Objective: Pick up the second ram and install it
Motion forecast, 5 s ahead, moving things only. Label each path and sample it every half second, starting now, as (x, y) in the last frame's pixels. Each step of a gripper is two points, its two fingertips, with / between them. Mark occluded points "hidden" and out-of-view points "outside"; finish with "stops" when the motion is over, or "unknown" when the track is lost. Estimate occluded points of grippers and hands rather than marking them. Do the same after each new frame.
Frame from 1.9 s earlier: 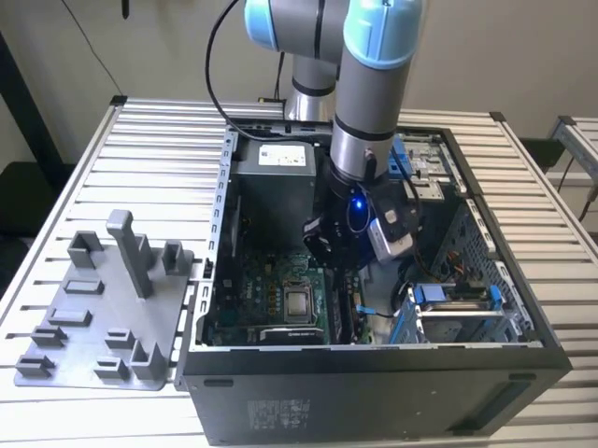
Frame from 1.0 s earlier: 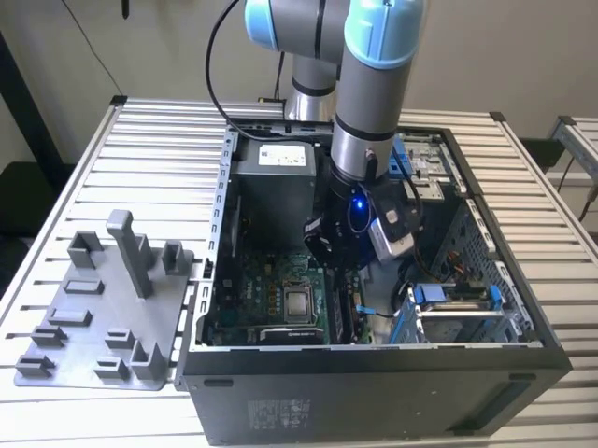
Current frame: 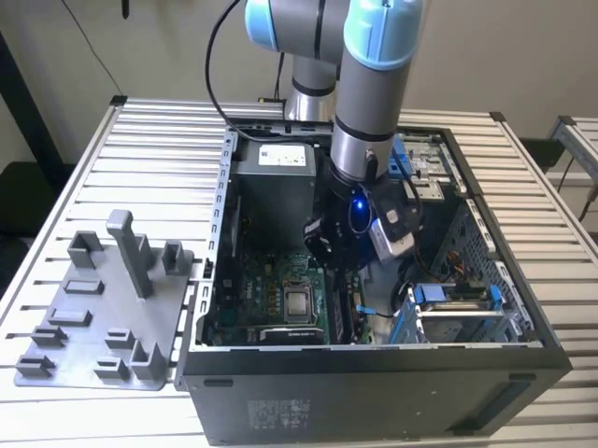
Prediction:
black robot gripper: (335, 290)/(339, 289) (334, 291)/(339, 290) (334, 293)/(338, 292) (334, 290)/(339, 289) (335, 285)/(340, 284) (337, 279)/(341, 278) stops

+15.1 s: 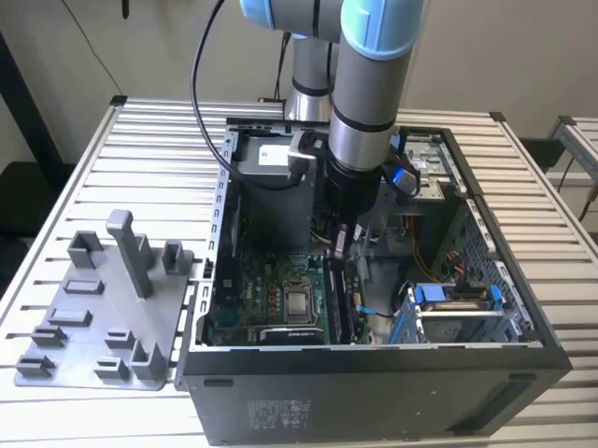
black robot gripper: (335, 273)/(337, 271) (336, 274)/(338, 271) (336, 274)/(338, 272) (336, 274)/(338, 272) (338, 278)/(340, 275) (340, 282)/(341, 278) (340, 283)/(341, 279) (341, 285)/(342, 281) (341, 288)/(342, 284) (340, 291)/(341, 287) (341, 286)/(342, 282)

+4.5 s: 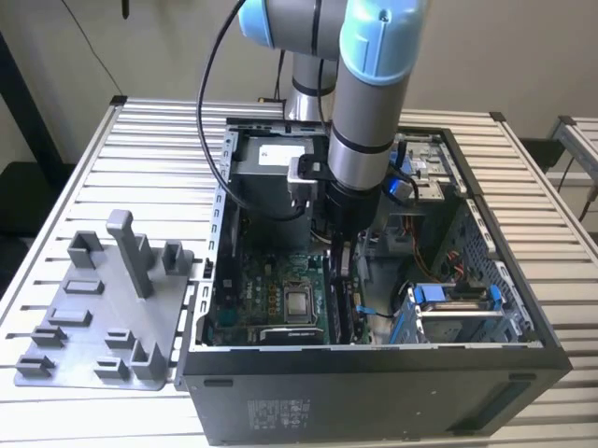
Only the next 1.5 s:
black robot gripper: (340, 291)/(341, 287) (341, 286)/(342, 282) (342, 281)/(343, 278) (343, 276)/(344, 273)

